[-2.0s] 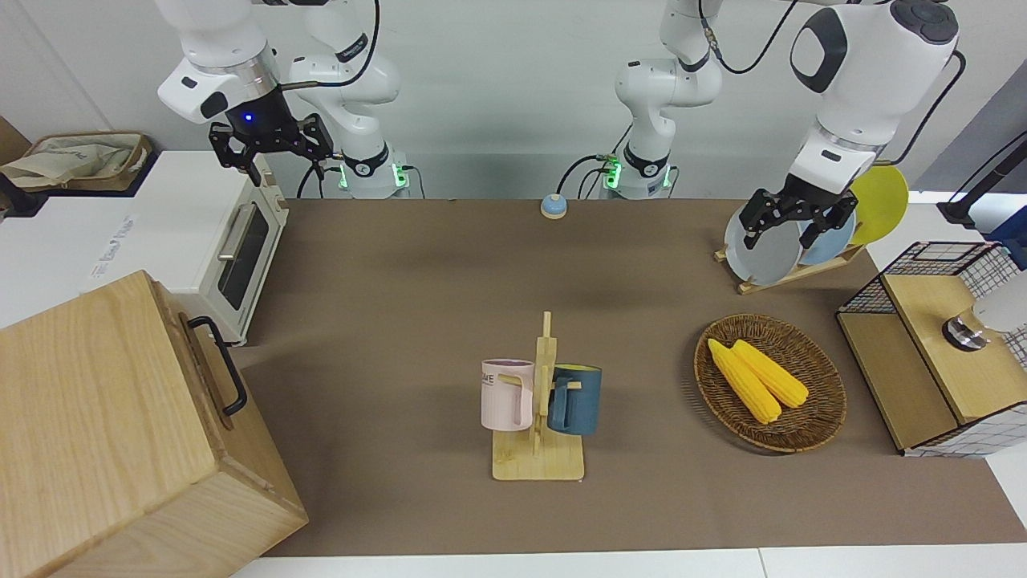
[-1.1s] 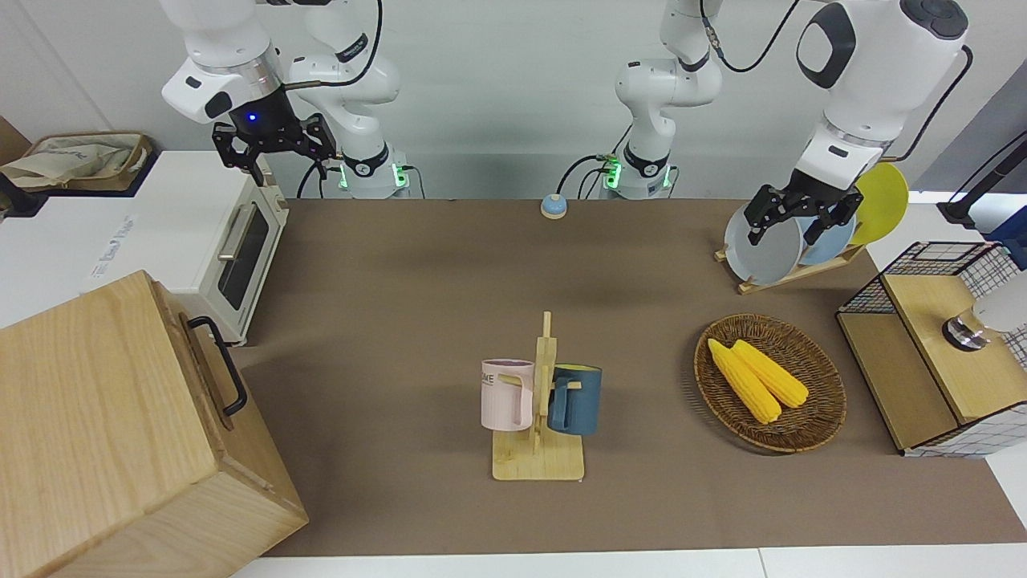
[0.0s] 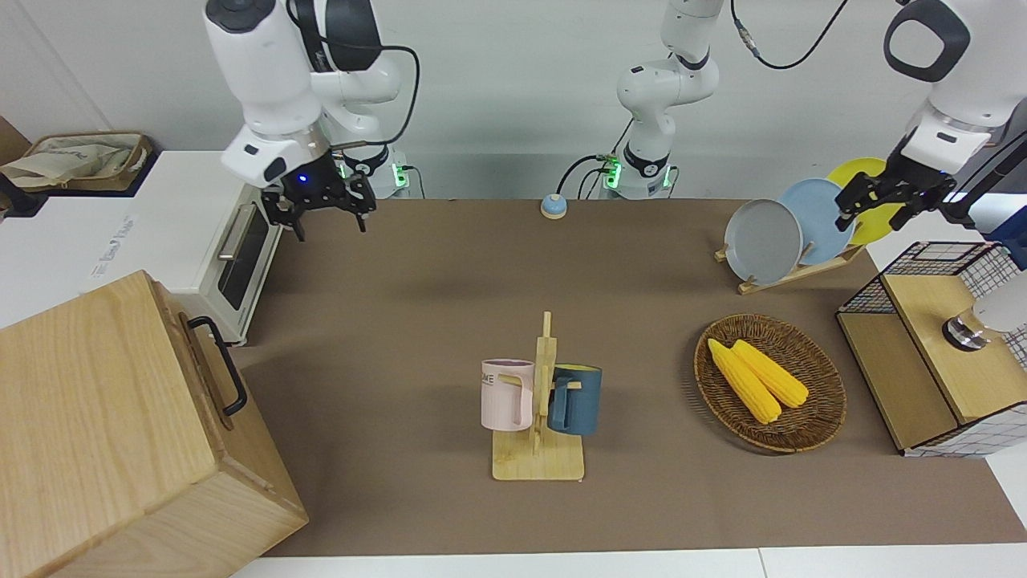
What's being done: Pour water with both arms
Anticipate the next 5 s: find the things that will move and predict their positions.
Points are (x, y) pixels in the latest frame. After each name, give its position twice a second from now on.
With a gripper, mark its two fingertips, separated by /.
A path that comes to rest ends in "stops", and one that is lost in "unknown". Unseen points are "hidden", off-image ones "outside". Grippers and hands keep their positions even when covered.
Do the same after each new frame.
left gripper: (302, 239)/(363, 230) (372, 279)/(428, 271) (419, 292)/(472, 284) (428, 314)/(482, 303) (437, 335)/(491, 323) (447, 356)/(500, 341) (464, 369)/(496, 357) (477, 374)/(490, 366) (479, 375)/(486, 368) (476, 376)/(483, 370) (471, 379)/(478, 372)
right gripper: (839, 228)/(895, 228) (884, 210)/(943, 214) (907, 202)/(960, 214) (935, 227)/(983, 235) (962, 252)/(1006, 256) (988, 275)/(1025, 277) (980, 287)/(1025, 288) (981, 302)/(1025, 296) (983, 311)/(1022, 302) (984, 318)/(1021, 306) (987, 324)/(1023, 310)

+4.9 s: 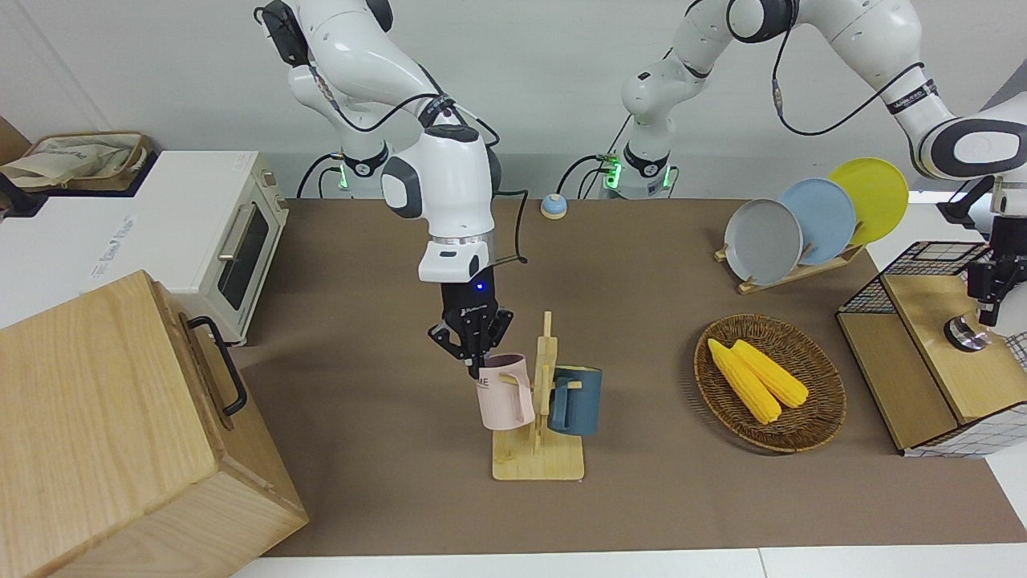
pink mug: (505, 392) (493, 396) (478, 395) (455, 393) (424, 390) (411, 348) (430, 305) (501, 266) (560, 263) (595, 278) (606, 290)
white bottle with metal cap: (1005, 313) (1005, 313) (1008, 309) (1011, 295) (1011, 267) (993, 238) (960, 220) (907, 213) (850, 218) (818, 228) (789, 228)
left gripper: (475, 377)/(481, 371) (461, 382)/(468, 375) (447, 381)/(453, 375) (425, 379)/(431, 372) (393, 374)/(400, 368) (383, 334)/(392, 328) (407, 293)/(416, 287) (480, 255)/(490, 248) (544, 251)/(554, 246) (580, 267)/(590, 261) (592, 277)/(601, 271)
right gripper: (987, 324)/(1022, 310) (988, 324)/(1024, 310) (999, 320)/(1025, 305) (1007, 305)/(1025, 292) (1016, 275)/(1025, 262) (978, 254)/(1005, 240) (930, 241)/(969, 226) (871, 236)/(914, 223) (816, 239)/(859, 226) (784, 248)/(828, 236) (758, 248)/(802, 236)

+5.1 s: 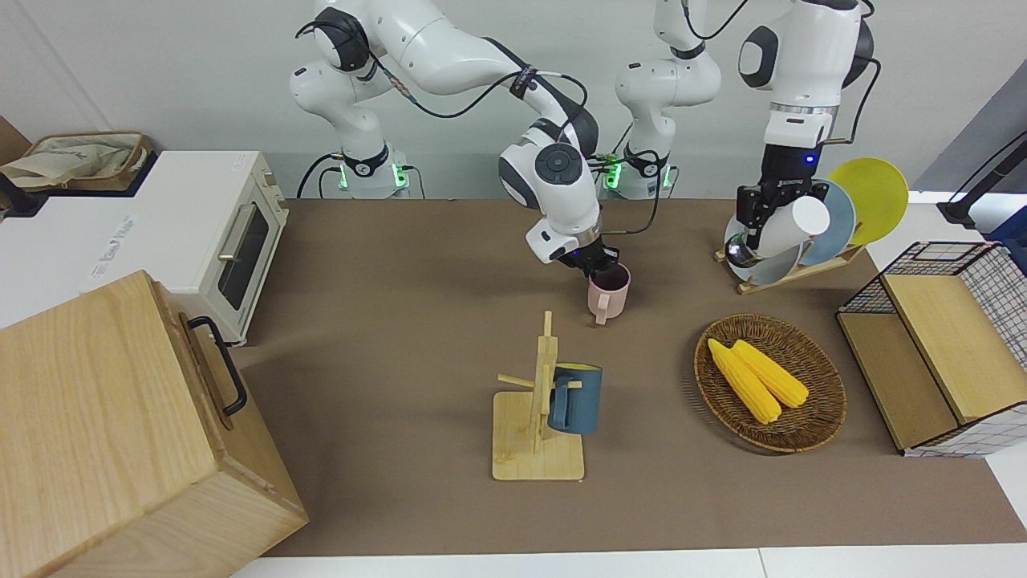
white bottle with metal cap: (781, 228) (749, 227) (716, 227) (676, 223) (650, 222) (636, 225) (630, 232) (628, 234) (625, 238) stops
left gripper: (594, 279)/(603, 273) (542, 255)/(570, 254) (491, 230)/(537, 235) (370, 218)/(429, 221) (264, 192)/(325, 196) (238, 177)/(303, 180) (231, 169)/(297, 170) (238, 169)/(304, 170) stops
right gripper: (751, 247)/(794, 236) (720, 243)/(763, 234) (689, 239)/(731, 232) (653, 232)/(695, 228) (627, 228)/(670, 225) (615, 231)/(658, 227) (608, 235)/(652, 234) stops

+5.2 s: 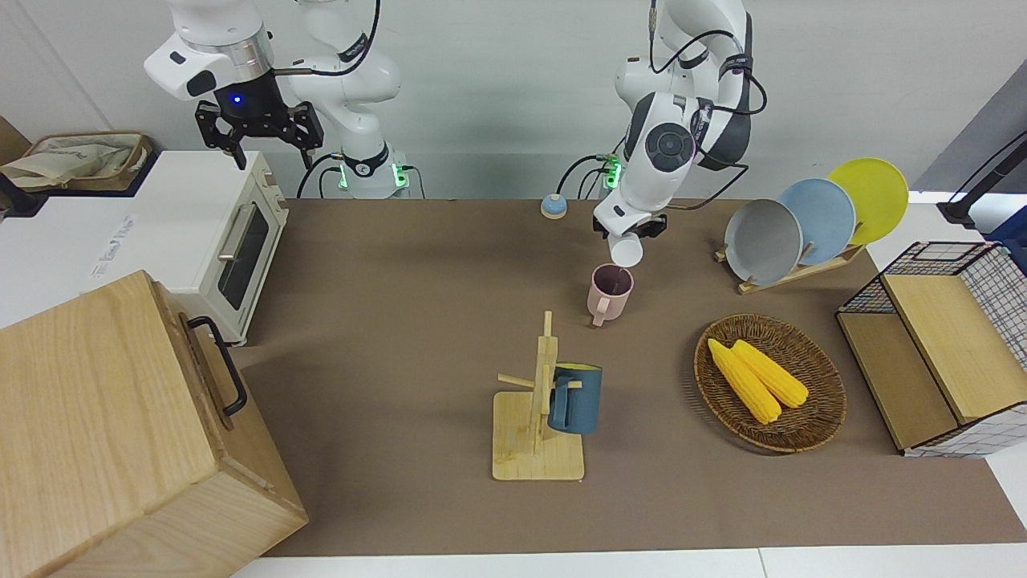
white bottle with metal cap: (624, 244) (624, 244) (624, 244) (625, 242) (626, 240) (627, 239) (629, 239) (629, 239) (662, 249) (724, 260) (814, 262)
right gripper: (605, 238)/(647, 239) (605, 236)/(647, 239) (605, 236)/(647, 239) (606, 234)/(647, 237) (606, 232)/(648, 235) (607, 232)/(648, 234) (607, 236)/(649, 237) (607, 240)/(650, 239) (637, 254)/(680, 250) (696, 274)/(739, 265) (784, 281)/(826, 269)

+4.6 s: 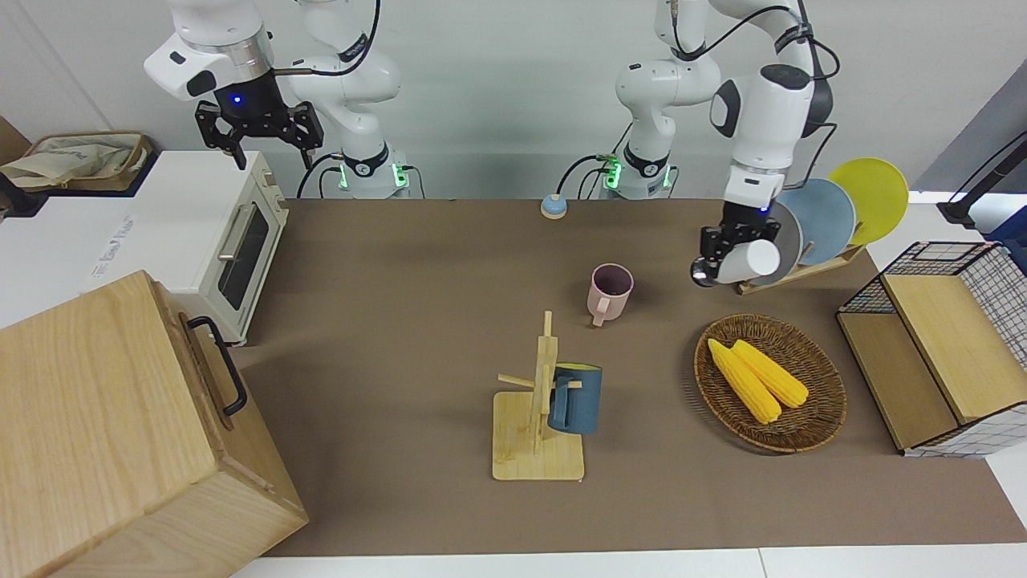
white bottle with metal cap: (738, 262) (832, 262) (923, 262) (981, 268) (1004, 273) (1013, 275) (1013, 284) (1009, 291) (1005, 296) stops
right gripper: (709, 278)/(753, 268) (803, 282)/(845, 269) (891, 286)/(933, 271) (956, 289)/(997, 274) (997, 284)/(1025, 270) (1015, 280)/(1025, 267) (1009, 289)/(1025, 277) (997, 298)/(1025, 286) (990, 305)/(1025, 292) (982, 311)/(1021, 297) (977, 310)/(1020, 297)

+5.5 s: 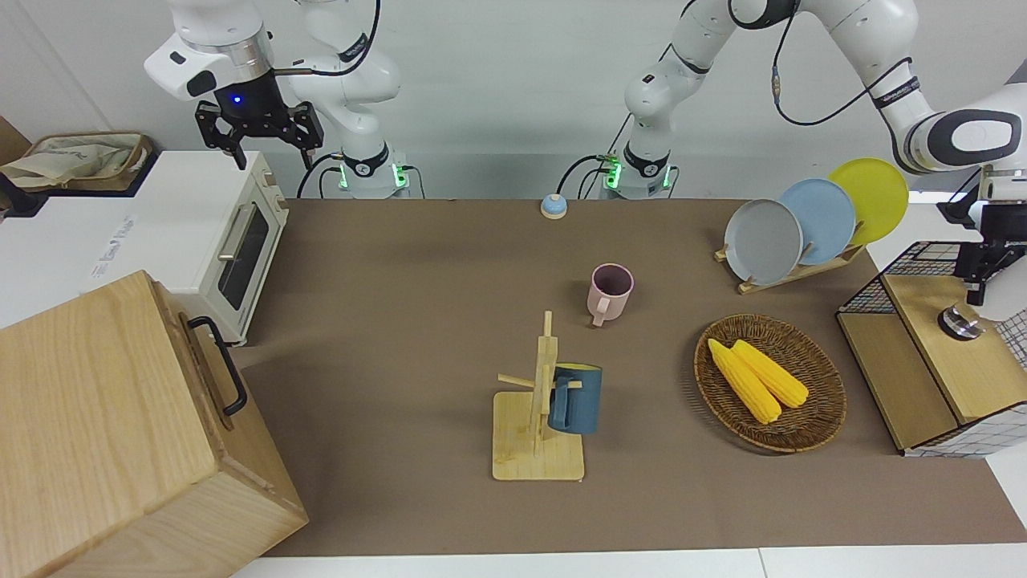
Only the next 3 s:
right gripper: (974, 305)/(1022, 295) (978, 301)/(1025, 291) (976, 290)/(1025, 282) (968, 268)/(1023, 265) (930, 245)/(986, 240) (836, 228)/(894, 224) (761, 207)/(818, 207)

